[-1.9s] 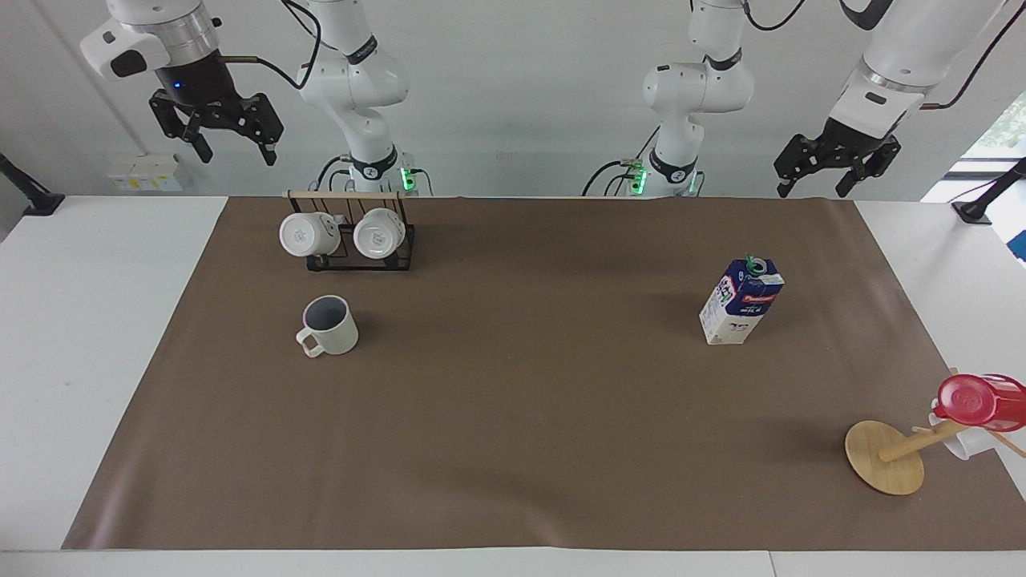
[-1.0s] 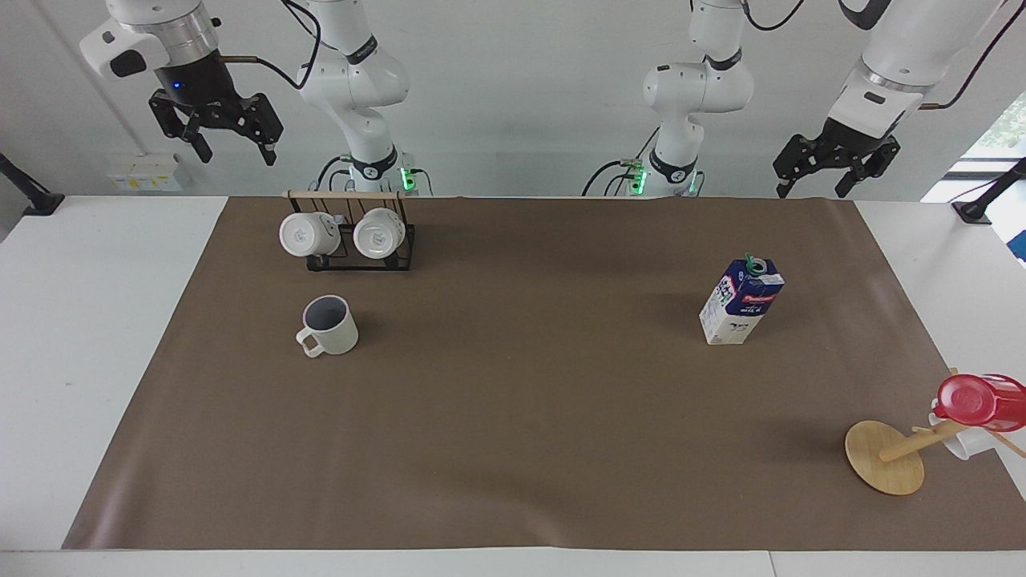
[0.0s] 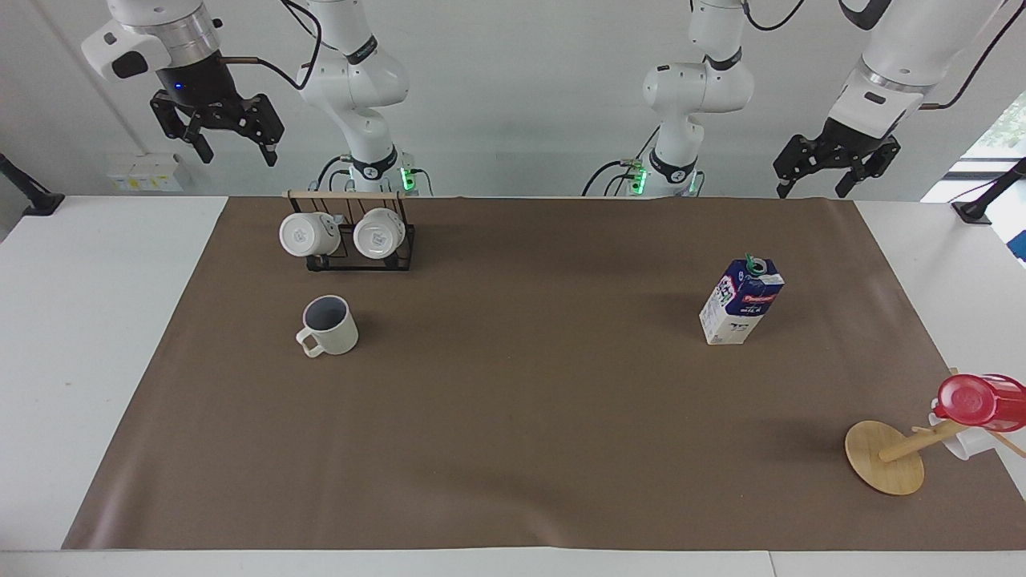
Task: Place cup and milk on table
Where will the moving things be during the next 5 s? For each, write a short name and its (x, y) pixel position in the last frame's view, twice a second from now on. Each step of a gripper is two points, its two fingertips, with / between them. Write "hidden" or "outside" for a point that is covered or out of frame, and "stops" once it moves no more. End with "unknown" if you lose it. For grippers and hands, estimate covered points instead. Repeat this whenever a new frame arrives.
robot's right gripper: (210, 159)/(270, 162) (211, 159)/(270, 162) (212, 160)/(272, 163) (243, 196)/(301, 196) (282, 249)/(336, 247) (313, 301)/(362, 297) (324, 317)/(371, 314) (329, 326)/(370, 323) (348, 328)/(353, 327) (347, 328)/(349, 328) (360, 305)/(362, 305)

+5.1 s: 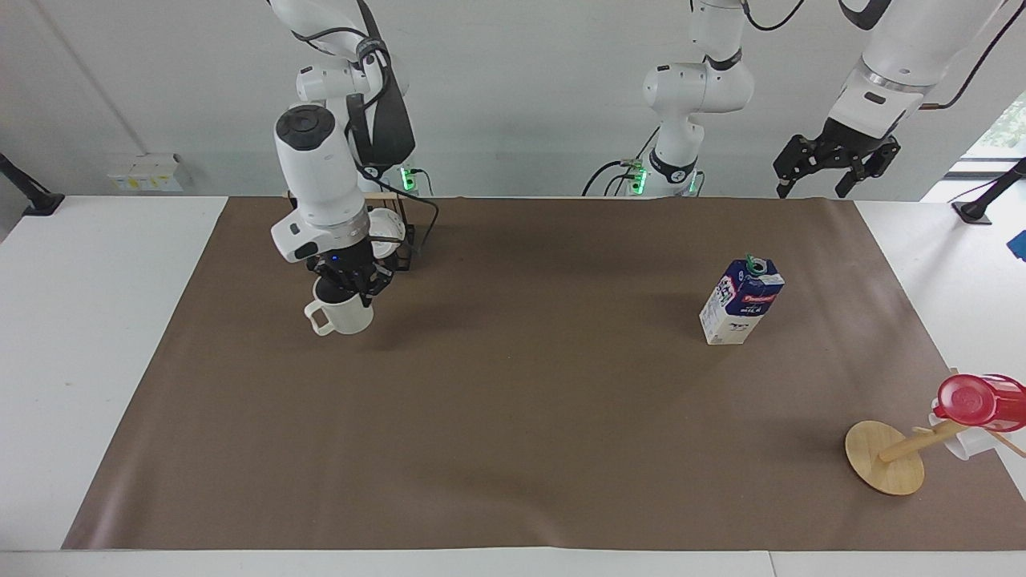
white mug with dark interior: (340, 306) (403, 295) (467, 304) (499, 311) stops
robot's left gripper: (785, 194)/(840, 193) (785, 194)/(840, 193) (785, 194)/(840, 193) (782, 200)/(836, 199) (770, 234)/(821, 233) (745, 251)/(795, 250) (734, 259)/(785, 259) (731, 268)/(780, 268) (736, 271)/(787, 271) (732, 281)/(782, 281) (738, 282)/(788, 283)
robot's right gripper: (367, 303)/(370, 303) (428, 294)/(430, 295) (493, 306)/(495, 307) (520, 314)/(522, 314) (514, 316)/(516, 317) (504, 314)/(523, 318) (469, 285)/(515, 292) (397, 258)/(448, 262) (315, 220)/(370, 223) (247, 201)/(300, 205) (231, 184)/(286, 187)

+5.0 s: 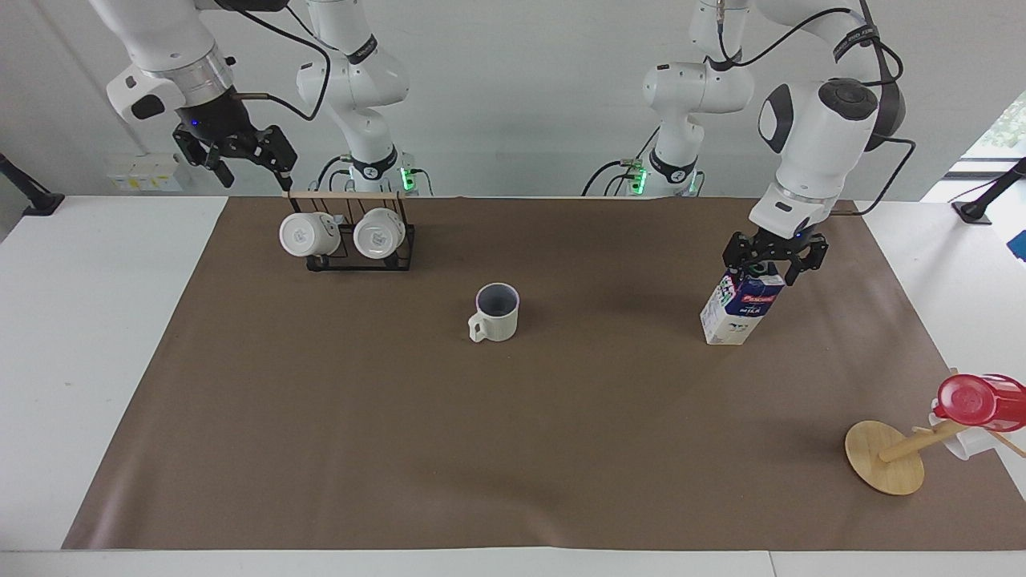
blue and white milk carton: (741, 301) (741, 301) (742, 301) (743, 301) (742, 301) (729, 301) (646, 284) (608, 289) (588, 294) (581, 297) (575, 303)
robot's left gripper: (737, 282)/(788, 283) (740, 283)/(790, 284) (741, 285)/(785, 286) (744, 286)/(781, 287) (746, 287)/(779, 288) (738, 286)/(769, 285) (650, 264)/(681, 261) (599, 264)/(628, 259) (586, 282)/(615, 275) (572, 281)/(602, 276) (567, 283)/(601, 278)

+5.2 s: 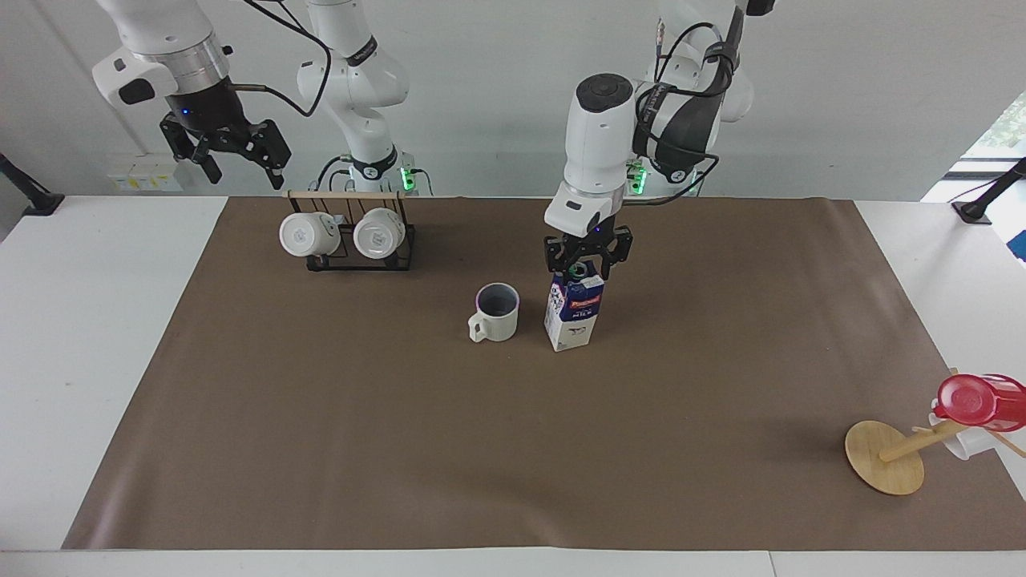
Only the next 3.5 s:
robot's left gripper: (565, 283)/(602, 278) (557, 281)/(604, 274) (563, 257)/(612, 250) (643, 229)/(696, 222) (709, 223)/(765, 220) (763, 216)/(820, 215) (787, 215)/(844, 212) (788, 211)/(846, 211)

